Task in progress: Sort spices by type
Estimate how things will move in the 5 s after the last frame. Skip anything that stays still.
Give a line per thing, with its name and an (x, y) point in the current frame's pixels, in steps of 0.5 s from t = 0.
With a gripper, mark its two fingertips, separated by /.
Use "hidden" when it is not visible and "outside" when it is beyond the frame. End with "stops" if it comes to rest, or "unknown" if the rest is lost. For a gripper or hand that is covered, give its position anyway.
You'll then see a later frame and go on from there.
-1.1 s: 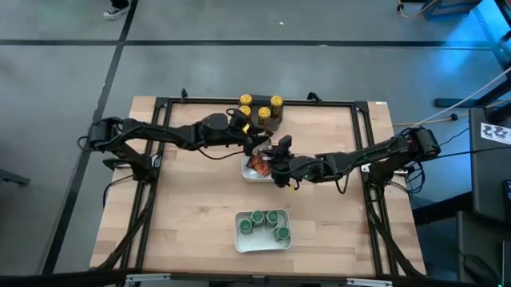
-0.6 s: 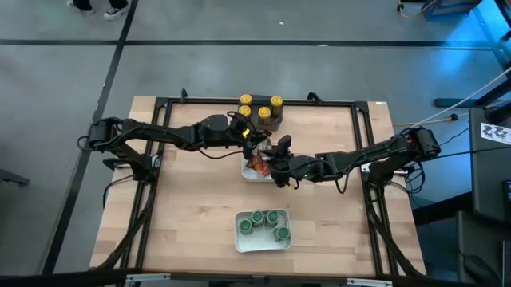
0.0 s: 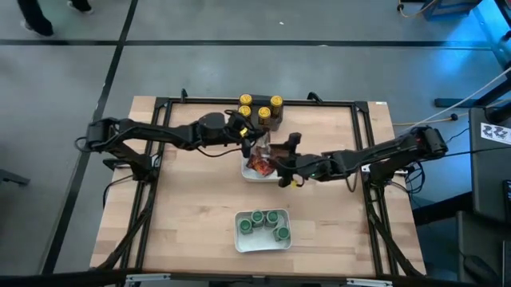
dark red-brown spice packet: (267, 151) (273, 157) (273, 159) (272, 159) (272, 159) (276, 158) stops
robot's left gripper: (266, 133)/(266, 133) (266, 147)/(266, 147) (267, 156)/(267, 156) (267, 155)/(267, 155) (267, 154)/(267, 155) (263, 155)/(263, 162) (255, 162)/(255, 169) (255, 165)/(255, 172) (256, 165)/(255, 172) (256, 164)/(255, 171) (256, 159)/(255, 166)
robot's right gripper: (266, 158)/(270, 145) (286, 153)/(290, 135) (283, 164)/(279, 148) (272, 166)/(269, 153) (270, 156)/(270, 155) (280, 156)/(280, 156) (282, 163)/(282, 162) (280, 167)/(280, 166) (282, 169)/(281, 166) (282, 170)/(282, 162) (292, 158)/(291, 149)

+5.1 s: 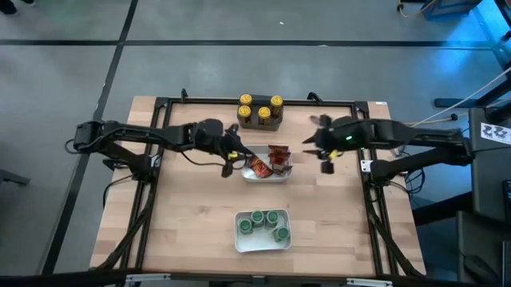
robot's left gripper: (254, 157)/(254, 160) (235, 145)/(235, 146) (223, 149)/(223, 149) (216, 152)/(216, 152) (209, 152)/(209, 152) (202, 149)/(202, 149) stops
robot's right gripper: (302, 152)/(301, 144) (319, 146)/(319, 145) (323, 149)/(324, 149) (323, 152)/(323, 152) stops

